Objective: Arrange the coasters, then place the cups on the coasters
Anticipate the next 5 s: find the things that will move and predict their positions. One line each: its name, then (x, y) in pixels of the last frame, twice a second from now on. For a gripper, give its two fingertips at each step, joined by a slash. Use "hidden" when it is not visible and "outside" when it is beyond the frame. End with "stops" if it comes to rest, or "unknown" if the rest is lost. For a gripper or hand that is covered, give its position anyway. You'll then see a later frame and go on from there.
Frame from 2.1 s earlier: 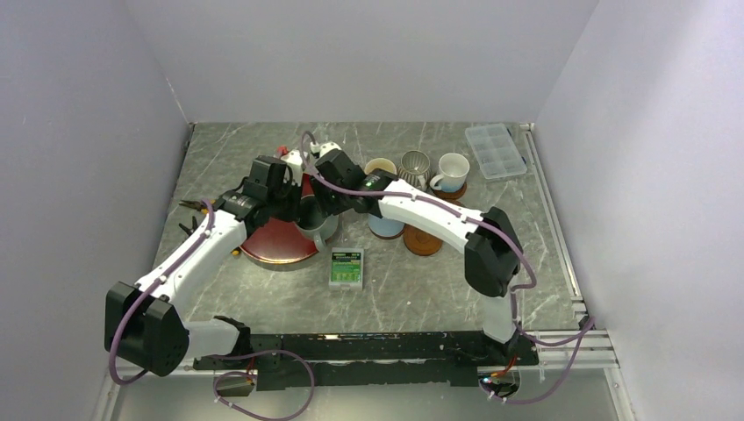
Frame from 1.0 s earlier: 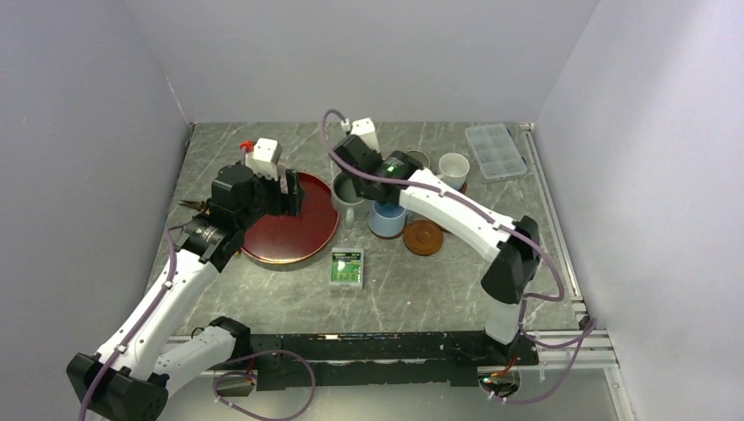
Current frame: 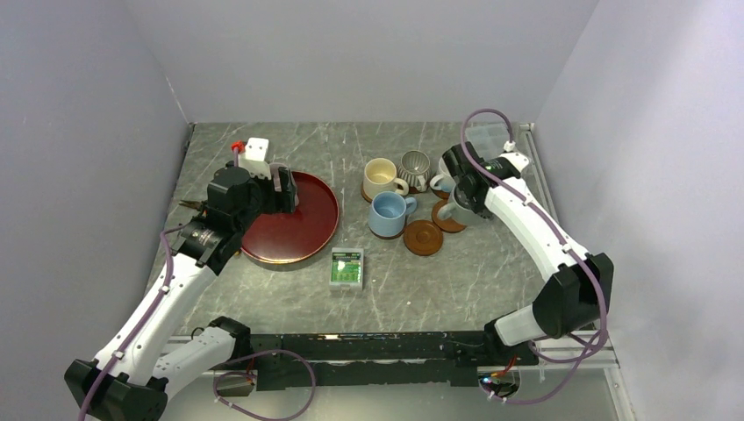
robot's left gripper: (264, 183)/(295, 187) (264, 183)/(295, 187) (264, 183)/(295, 187) (264, 184)/(295, 188) (264, 184)/(295, 188) (264, 184)/(295, 188) (264, 184)/(295, 188) (264, 184)/(295, 188) (264, 184)/(295, 188) (255, 189)/(286, 189) (254, 165)/(277, 168)
robot's right gripper: (488, 208)/(491, 209) (479, 212)/(481, 214) (473, 217)/(474, 220) (468, 220)/(469, 223) (467, 220)/(468, 223) (467, 218)/(468, 221) (466, 218)/(467, 220) (464, 212)/(467, 218) (462, 207)/(469, 221) (468, 186)/(483, 209) (455, 179)/(484, 197)

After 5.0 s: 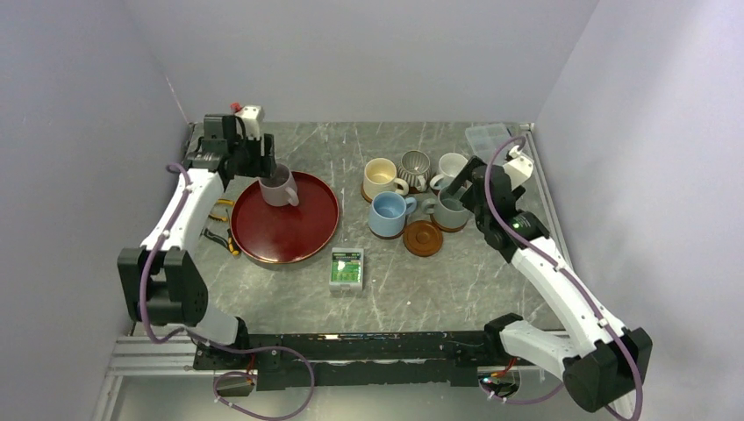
mauve mug: (278, 186) (278, 186) (278, 186) (285, 192) (289, 202) (290, 214) (292, 218) (292, 219) (295, 218) (300, 214) (302, 210)
robot's left gripper: (253, 165)/(276, 168) (263, 159)/(281, 170) (272, 161)/(282, 168) (280, 170)/(281, 170) (271, 190)/(271, 190) (272, 212)/(272, 212) (272, 204)/(288, 204) (282, 192)/(293, 199) (292, 194)/(298, 199) (291, 195)/(292, 196) (278, 208)/(291, 211)
robot's right gripper: (457, 179)/(486, 198) (435, 182)/(466, 193) (436, 185)/(467, 195) (436, 190)/(468, 200) (437, 195)/(468, 206) (434, 199)/(465, 210) (433, 200)/(464, 210) (430, 202)/(461, 211) stops

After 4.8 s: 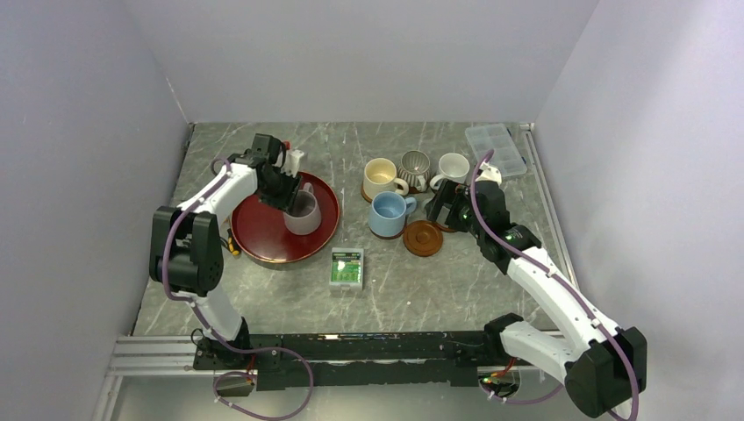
mauve mug: (302, 210) (302, 210) (302, 210) (300, 209) (309, 233) (310, 236) (321, 237) (354, 221) (406, 215) (429, 228) (426, 226)
robot's left gripper: (281, 208)/(292, 212) (278, 204)/(290, 207) (287, 207)/(288, 207) (280, 211)/(281, 211) (290, 235)/(291, 235) (290, 237)/(291, 237) (295, 236)/(297, 235) (284, 222)/(316, 224) (258, 193)/(289, 192) (252, 193)/(283, 193) (252, 194)/(282, 195)
robot's right gripper: (428, 205)/(459, 214) (427, 206)/(458, 214) (433, 211)/(464, 222) (403, 209)/(435, 214) (330, 220)/(357, 216) (317, 226)/(340, 221) (328, 224)/(330, 223) (367, 208)/(369, 207) (433, 201)/(435, 200) (446, 215)/(448, 214) (441, 210)/(443, 209)

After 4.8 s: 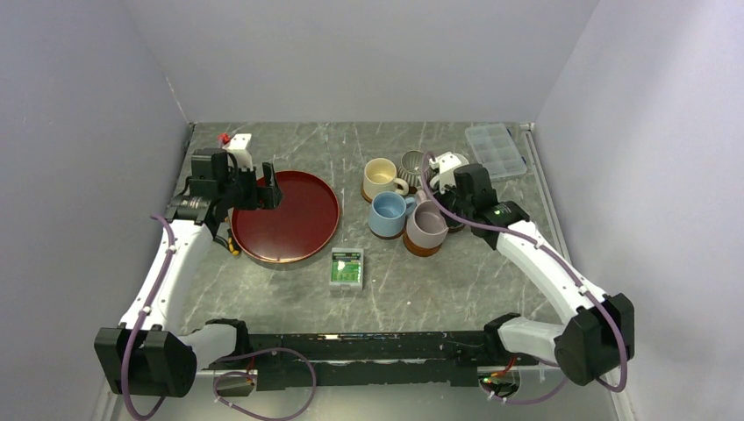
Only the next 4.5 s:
robot's left gripper: (252, 194)/(283, 195) (252, 194)/(282, 195) (252, 194)/(282, 195) (253, 195)/(282, 197) (253, 195)/(282, 197) (253, 196)/(282, 197) (253, 196)/(282, 197) (252, 196)/(282, 197) (229, 189)/(264, 187) (193, 162)/(233, 155)
robot's right gripper: (443, 210)/(445, 209) (439, 213)/(441, 212) (439, 215)/(441, 214) (438, 216)/(440, 215) (438, 218)/(439, 217) (437, 217)/(439, 216) (437, 216)/(439, 214) (429, 210)/(445, 201) (434, 183)/(468, 175) (469, 166)/(508, 168)

